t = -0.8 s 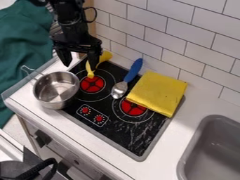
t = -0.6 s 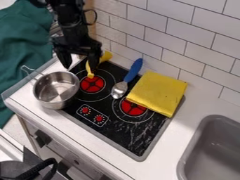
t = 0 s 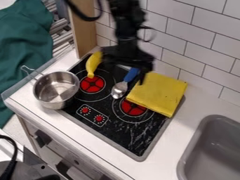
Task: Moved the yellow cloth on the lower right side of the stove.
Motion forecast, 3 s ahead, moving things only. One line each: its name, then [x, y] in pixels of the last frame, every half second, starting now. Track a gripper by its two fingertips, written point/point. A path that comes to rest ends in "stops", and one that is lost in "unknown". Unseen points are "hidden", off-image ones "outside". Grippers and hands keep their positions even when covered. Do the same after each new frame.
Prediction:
yellow cloth: [157, 93] [157, 93] [157, 94] [147, 100] [136, 105] [105, 123] [99, 127]
black robot gripper: [112, 76]/[141, 84] [138, 78]/[164, 86] [142, 88]/[167, 96] [131, 93]/[155, 102] [120, 98]/[144, 108] [88, 115]/[112, 127] [85, 109]/[110, 121]

